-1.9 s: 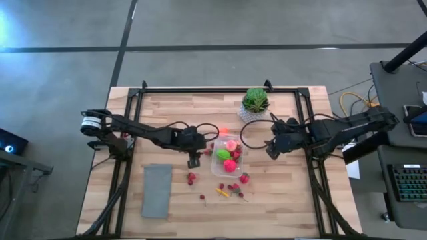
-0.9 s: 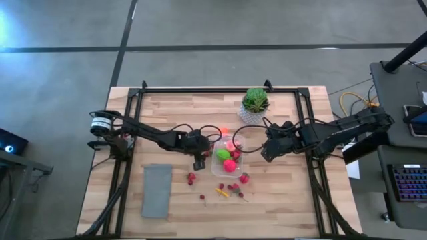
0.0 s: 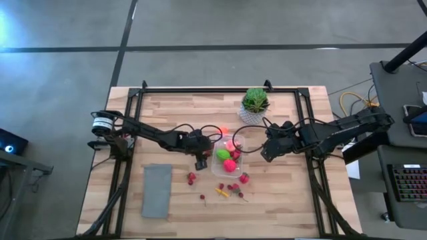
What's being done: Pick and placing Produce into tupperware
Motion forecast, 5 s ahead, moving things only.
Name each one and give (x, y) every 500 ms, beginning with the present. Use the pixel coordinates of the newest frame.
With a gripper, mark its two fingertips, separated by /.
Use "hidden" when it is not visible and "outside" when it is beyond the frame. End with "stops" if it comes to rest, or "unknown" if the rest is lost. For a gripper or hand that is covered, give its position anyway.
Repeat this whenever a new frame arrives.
small red strawberry: (208, 152) (208, 152) (207, 150) (212, 146) (222, 143) stops
robot's left gripper: (209, 149)/(210, 155) (209, 150)/(210, 154) (207, 149)/(208, 154) (211, 137)/(213, 142) (223, 138)/(225, 143) (223, 139)/(225, 145) (217, 136)/(219, 145) (208, 138)/(208, 147) (212, 135)/(212, 144) (214, 139)/(213, 147) (216, 142)/(215, 151)

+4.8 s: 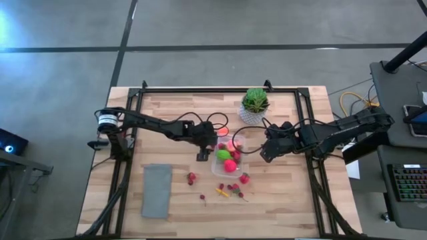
robot's left gripper: (215, 141)/(215, 149) (215, 143)/(214, 151) (212, 144)/(211, 152) (213, 145)/(213, 150) (214, 145)/(213, 150) (213, 145)/(213, 150) (213, 144)/(213, 149) (213, 144)/(213, 149) (214, 144)/(214, 147) (209, 135)/(209, 139) (217, 137)/(218, 141)

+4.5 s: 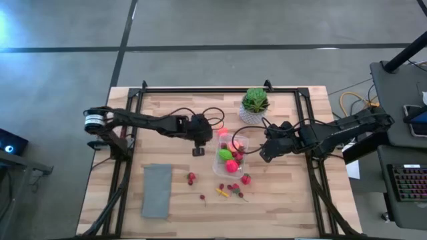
robot's left gripper: (209, 135)/(209, 139) (217, 137)/(218, 141) (223, 144)/(225, 152) (220, 154)/(222, 163) (200, 162)/(201, 172) (197, 151)/(198, 161) (200, 142)/(202, 152) (204, 143)/(206, 152) (209, 144)/(211, 153) (209, 146)/(212, 154) (209, 149)/(212, 157)
robot's right gripper: (261, 144)/(268, 136) (263, 153)/(269, 144) (264, 160)/(271, 151) (262, 171)/(267, 162) (259, 183)/(263, 174) (255, 179)/(264, 176) (258, 164)/(268, 162) (259, 154)/(264, 153) (257, 149)/(257, 149) (247, 155)/(247, 155) (242, 156)/(242, 156)

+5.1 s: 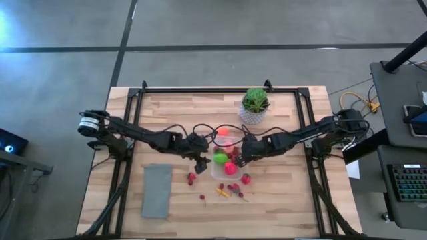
robot's left gripper: (209, 151)/(211, 159) (203, 153)/(206, 161) (202, 147)/(205, 155) (202, 147)/(204, 156) stops
robot's right gripper: (241, 156)/(241, 156) (241, 157)/(241, 157) (246, 154)/(248, 153) (252, 174)/(258, 174) (250, 179)/(259, 181) (243, 176)/(253, 180) (239, 177)/(248, 180) (240, 177)/(249, 180) (242, 176)/(251, 179) (243, 176)/(250, 179) (248, 170)/(256, 172)

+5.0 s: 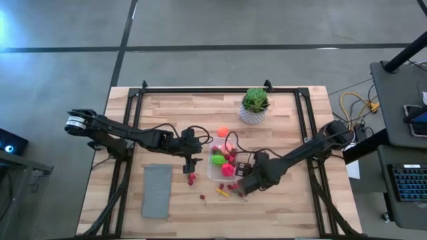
dark red cherry: (190, 182) (190, 182) (190, 182) (190, 182) (190, 182) (190, 182) (190, 182) (190, 182) (184, 184) (178, 186) (172, 188)
robot's left gripper: (202, 148)/(203, 158) (202, 148)/(203, 158) (196, 153)/(197, 163) (193, 159)/(194, 168) (191, 167)/(189, 177) (193, 168)/(191, 177) stops
robot's right gripper: (248, 170)/(256, 172) (227, 158)/(236, 158) (225, 155)/(233, 153) (223, 155)/(237, 152) (230, 164)/(241, 155) (236, 165)/(247, 155) (238, 165)/(249, 156) stops

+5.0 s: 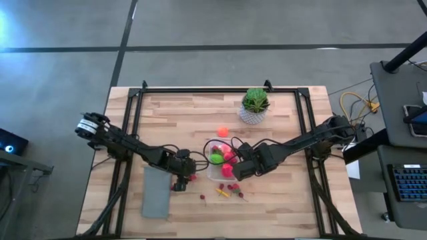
small red strawberry: (192, 177) (192, 177) (195, 175) (201, 169) (206, 169) (211, 169) (214, 170) stops
robot's left gripper: (193, 170)/(192, 180) (193, 171)/(193, 179) (196, 172)/(196, 178) (203, 161)/(203, 167) (211, 162)/(211, 168) (214, 163)/(214, 169) (214, 160)/(215, 171) (192, 157)/(192, 168) (175, 175)/(173, 186) stops
robot's right gripper: (240, 165)/(250, 156) (240, 165)/(250, 156) (239, 165)/(250, 156) (244, 163)/(255, 155) (261, 151)/(276, 148) (261, 152)/(275, 148) (261, 151)/(275, 148) (259, 153)/(273, 149) (257, 155)/(270, 149) (242, 146)/(255, 142) (224, 126)/(234, 124)

